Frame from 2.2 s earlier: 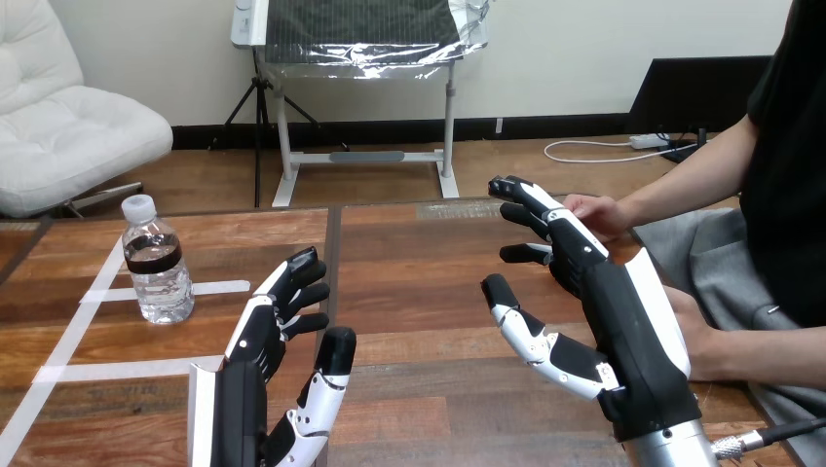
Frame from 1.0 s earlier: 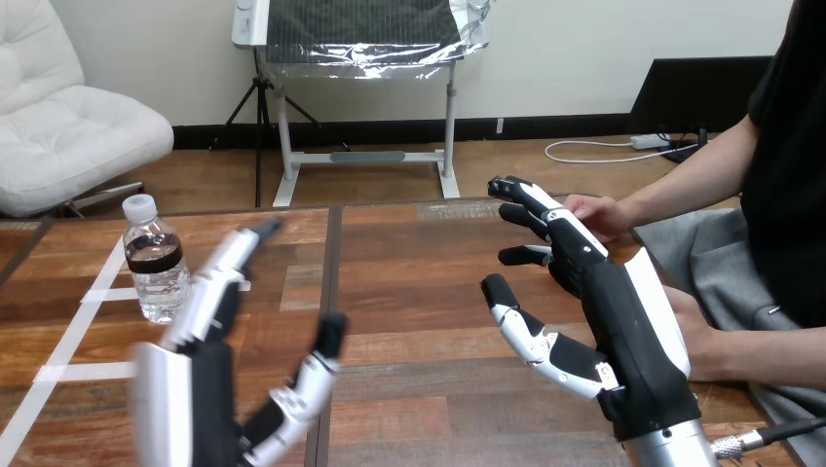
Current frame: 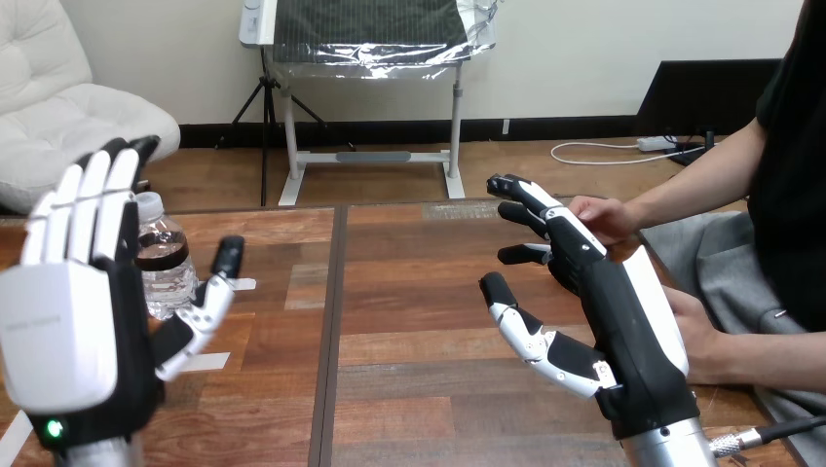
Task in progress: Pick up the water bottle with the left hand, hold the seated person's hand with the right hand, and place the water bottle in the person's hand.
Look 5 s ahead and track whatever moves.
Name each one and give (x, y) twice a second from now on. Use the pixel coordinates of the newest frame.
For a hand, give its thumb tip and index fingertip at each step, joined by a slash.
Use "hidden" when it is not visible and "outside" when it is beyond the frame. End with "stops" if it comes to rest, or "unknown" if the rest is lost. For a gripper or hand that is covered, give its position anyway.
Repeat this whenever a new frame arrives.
left robot hand: (232, 240)/(155, 139) (216, 215)/(141, 118) (207, 195)/(142, 105) (211, 190)/(154, 108) (225, 193)/(175, 118) (239, 195)/(196, 128) (239, 198)/(195, 134) (228, 202)/(181, 138) (218, 202)/(169, 139) stops

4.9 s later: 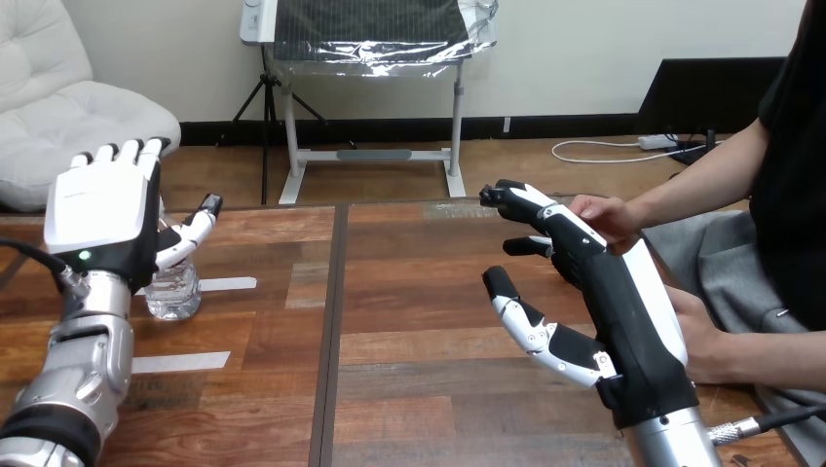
left robot hand: (214, 197)/(167, 141) (212, 197)/(164, 146) (214, 200)/(165, 150) (227, 207)/(178, 160) (237, 213)/(190, 167) (241, 217)/(196, 170) (238, 222)/(191, 176) (233, 225)/(185, 180) (229, 226)/(181, 182) (223, 220)/(174, 182) (224, 216)/(177, 181)
right robot hand: (492, 271)/(481, 196) (493, 272)/(480, 200) (493, 272)/(479, 202) (495, 272)/(480, 203) (499, 273)/(484, 205) (503, 273)/(488, 208) (501, 274)/(485, 209) (500, 274)/(482, 210) (498, 275)/(481, 213) stops

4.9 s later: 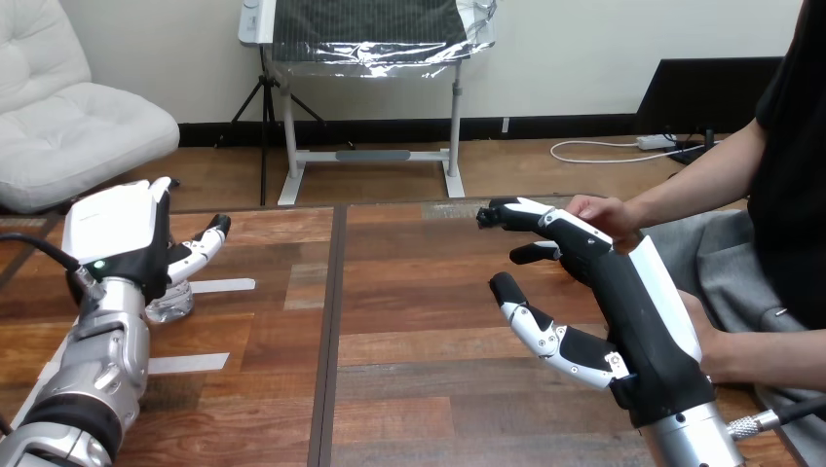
clear water bottle with black label: (157, 263) (160, 264) (163, 265) (168, 267) (176, 268) (181, 270) (186, 274) (189, 276) (192, 278) (197, 284) (204, 290)
left robot hand: (223, 217)/(176, 182) (227, 215)/(180, 179) (230, 217)/(184, 179) (236, 221)/(191, 181) (244, 226)/(200, 181) (249, 229)/(206, 182) (252, 233)/(210, 185) (254, 235)/(213, 187) (256, 238)/(216, 189) (262, 245)/(223, 193) (267, 253)/(232, 198)

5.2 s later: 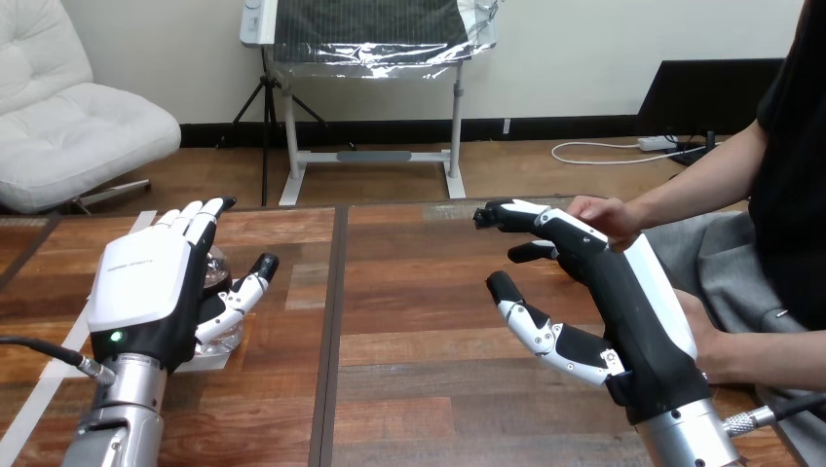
clear water bottle with black label: (206, 293) (212, 299) (222, 305) (228, 309) (234, 313) (236, 314) (237, 315) (239, 316) (244, 318) (251, 322) (256, 325)
left robot hand: (270, 257)/(235, 200) (276, 263)/(240, 205) (287, 272)/(251, 212) (294, 278)/(258, 215) (300, 283)/(266, 219) (301, 284)/(268, 220) (302, 285)/(269, 220) (303, 285)/(271, 221) (310, 290)/(277, 222) (318, 296)/(286, 226) (324, 306)/(292, 231)

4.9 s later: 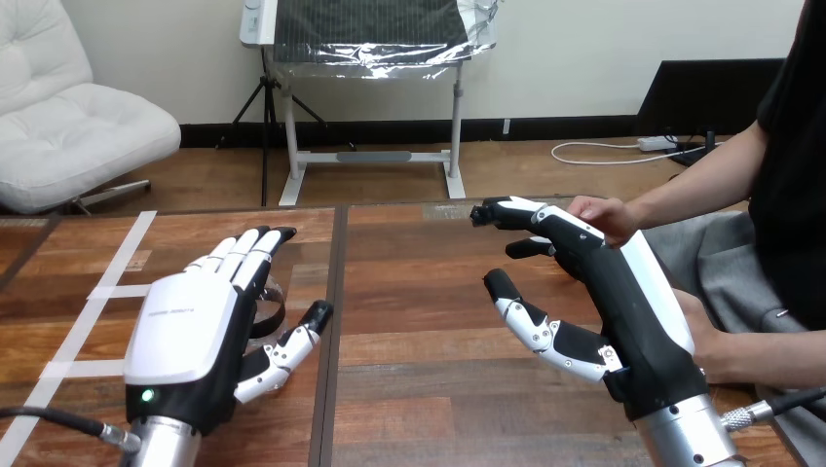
left robot hand: (324, 304)/(294, 231) (322, 313)/(284, 230) (320, 322)/(274, 229) (313, 324)/(261, 230) (304, 325)/(247, 231) (293, 318)/(230, 230) (279, 305)/(212, 227) (266, 293)/(194, 224) (270, 301)/(184, 241) (274, 309)/(175, 257) (287, 315)/(187, 265)
human hand on the left: (574, 218)/(573, 246) (574, 218)/(573, 246) (574, 218)/(573, 246) (574, 218)/(573, 246) (574, 218)/(573, 246) (574, 218)/(573, 246) (574, 218)/(573, 246) (574, 218)/(573, 246) (623, 127)/(619, 150) (672, 36)/(666, 53) outside

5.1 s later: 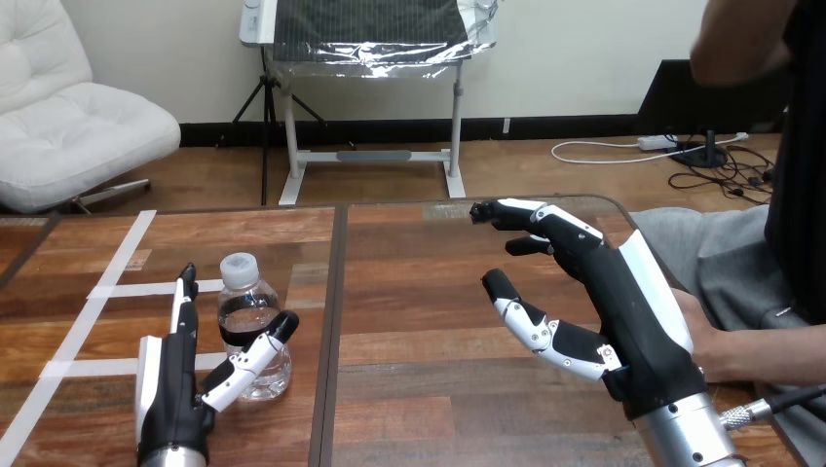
clear water bottle with black label: (252, 329) (252, 329) (252, 329) (263, 325) (266, 320) (269, 315) (266, 317) (263, 317) (271, 319) (292, 312) (313, 297)
left robot hand: (290, 316)/(191, 266) (296, 315)/(196, 266) (307, 323)/(217, 275) (323, 324)/(244, 279) (325, 325)/(254, 281) (327, 326)/(264, 283) (323, 327)/(268, 285) (321, 325)/(268, 285) (332, 323)/(280, 284) (362, 315)/(313, 273) (394, 300)/(347, 256)
right robot hand: (490, 273)/(471, 212) (489, 273)/(471, 212) (489, 275)/(471, 212) (488, 275)/(470, 212) (487, 275)/(470, 213) (487, 276)/(470, 214) (487, 277)/(470, 215) (487, 277)/(471, 215) (489, 279)/(475, 216) (526, 305)/(517, 224) (585, 346)/(584, 235)

